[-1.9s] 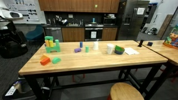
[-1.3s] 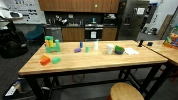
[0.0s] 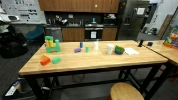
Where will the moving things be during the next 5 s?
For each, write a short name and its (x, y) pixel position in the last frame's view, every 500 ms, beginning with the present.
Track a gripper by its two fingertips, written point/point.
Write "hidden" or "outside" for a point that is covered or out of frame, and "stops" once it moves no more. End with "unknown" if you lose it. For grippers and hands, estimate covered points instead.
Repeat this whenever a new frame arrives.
gripper: (25, 51)/(13, 54) (31, 43)/(22, 44) (38, 43)/(30, 44) (46, 43)/(39, 43) (46, 43)/(39, 43) (52, 48)/(48, 47) (60, 51)/(58, 49) (60, 51)/(58, 48) (61, 52)/(59, 50) (67, 53)/(65, 50) (69, 48)/(68, 45)

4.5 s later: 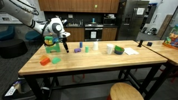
gripper: (67, 53)/(66, 50) (69, 48)/(68, 45) (71, 49)/(69, 46) (72, 51)/(70, 48) (71, 49)/(69, 46) (75, 52)/(73, 49) (77, 53)/(76, 50) (78, 51)/(76, 49) (76, 51)/(75, 49) (76, 51)/(75, 48) (77, 51)/(73, 48)

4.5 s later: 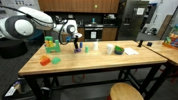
purple arch block: (78, 50) (78, 50) (78, 50) (78, 50) (78, 50) (78, 50) (78, 50) (77, 46) (75, 41) (73, 39) (70, 38)
gripper: (76, 51)/(75, 48) (76, 51)/(73, 48) (78, 51)/(73, 49) (78, 52)/(75, 50) (78, 52)/(75, 49) (77, 52)/(76, 50) (78, 52)/(76, 50) (78, 47)/(77, 46) (76, 40)/(73, 40) (73, 39)/(70, 39) (73, 39)/(69, 39)

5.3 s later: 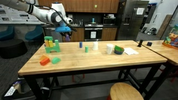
purple arch block: (67, 38) (66, 37) (64, 37) (64, 37) (63, 39) (62, 39) (61, 39) (60, 39) (59, 40) (58, 40) (58, 40)
gripper: (69, 39)/(66, 39) (63, 38)/(60, 39) (66, 37)/(63, 38) (65, 38)/(62, 39) (64, 39)/(61, 40) (63, 40)/(60, 41) (62, 39)/(59, 40) (60, 39)/(58, 41) (60, 40)/(58, 41) (59, 40)/(58, 41) (59, 41)/(58, 42)

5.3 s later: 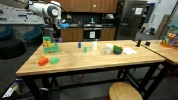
purple arch block: (57, 40) (57, 40) (56, 39) (55, 39) stops
gripper: (59, 41)/(57, 42) (58, 39)/(57, 40) (57, 40)/(56, 41) (56, 40)/(55, 41) (56, 40)/(55, 41) (55, 40)/(53, 41) stops

